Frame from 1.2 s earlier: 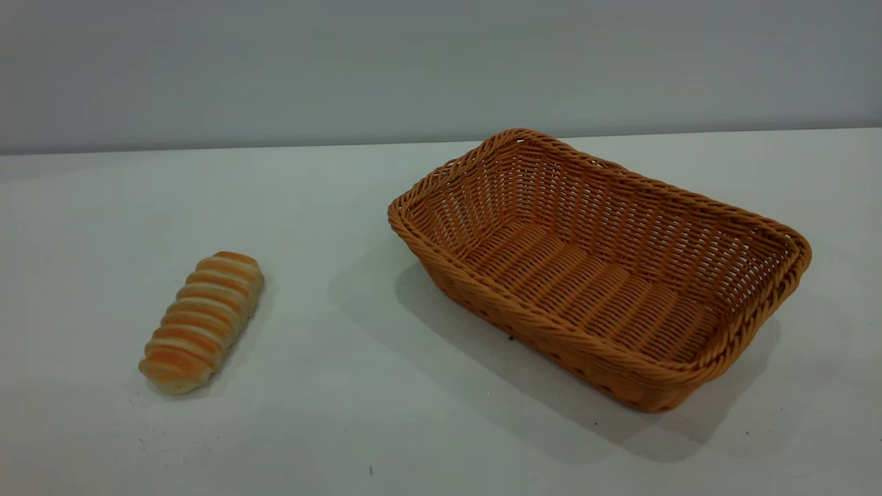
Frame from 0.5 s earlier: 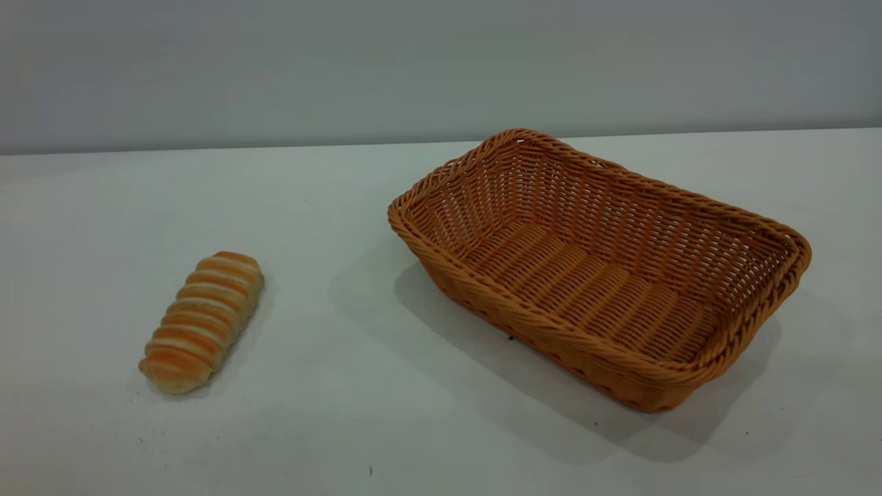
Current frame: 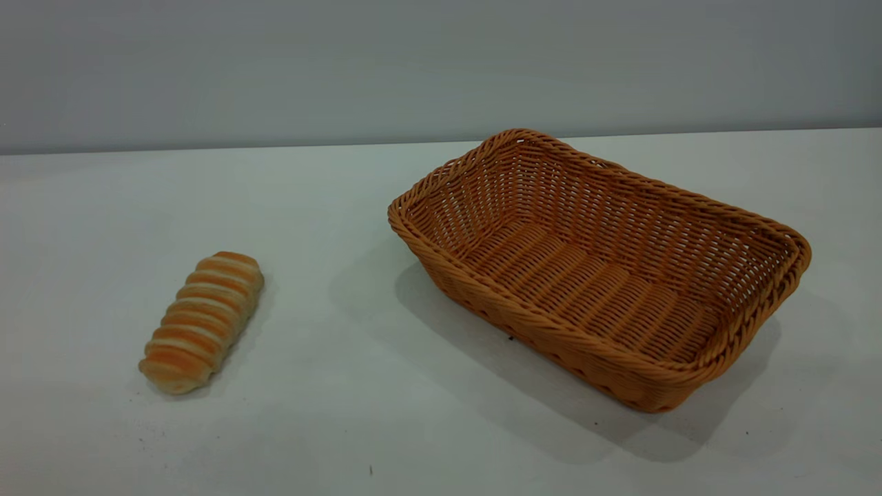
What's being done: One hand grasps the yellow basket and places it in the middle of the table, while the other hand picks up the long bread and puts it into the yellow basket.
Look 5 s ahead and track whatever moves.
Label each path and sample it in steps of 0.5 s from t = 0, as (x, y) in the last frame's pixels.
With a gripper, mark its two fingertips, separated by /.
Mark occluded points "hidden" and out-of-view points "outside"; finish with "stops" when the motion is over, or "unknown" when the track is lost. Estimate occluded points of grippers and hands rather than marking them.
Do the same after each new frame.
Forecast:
woven wicker basket: (599, 271) (599, 271) (599, 271) (599, 271) (599, 271) (599, 271) (562, 267) (501, 266) (460, 284) (455, 290) (455, 291)
robot's right gripper: outside outside outside outside (769, 266)/(827, 302) (718, 315)/(769, 347) (706, 330)/(715, 336) (655, 277)/(665, 280) (599, 270)/(622, 276) (661, 199)/(711, 214) (780, 175)/(839, 181)

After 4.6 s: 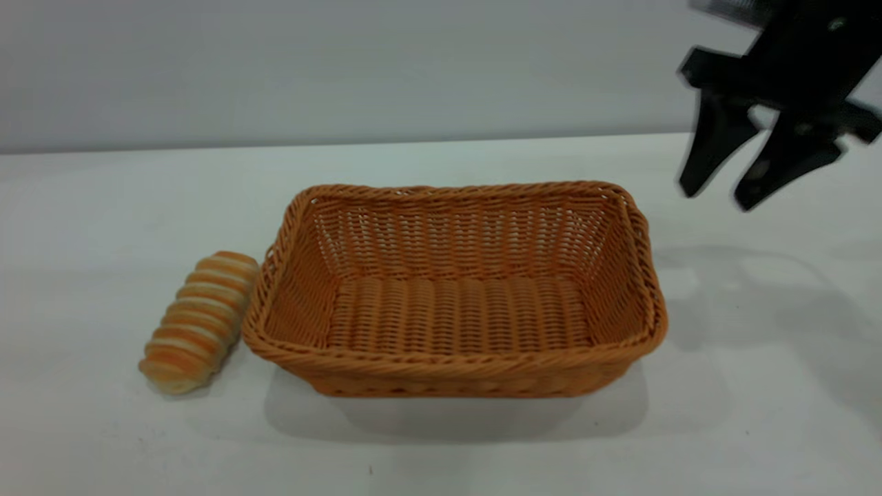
long striped bread: (203, 322) (203, 322) (203, 322) (204, 324) (201, 231) (266, 259) (331, 286) (383, 307) stops
robot's left gripper: outside outside (72, 309)/(128, 298) (157, 354)/(204, 353) (174, 272)/(180, 272) (279, 155)/(286, 156) (324, 218)/(354, 226) outside outside outside outside
robot's right gripper: (680, 190)/(731, 205) (792, 180)/(852, 185) (820, 194)/outside (820, 195)/outside (821, 195)/outside (820, 193)/(881, 196) (820, 193)/(881, 196) outside outside outside outside

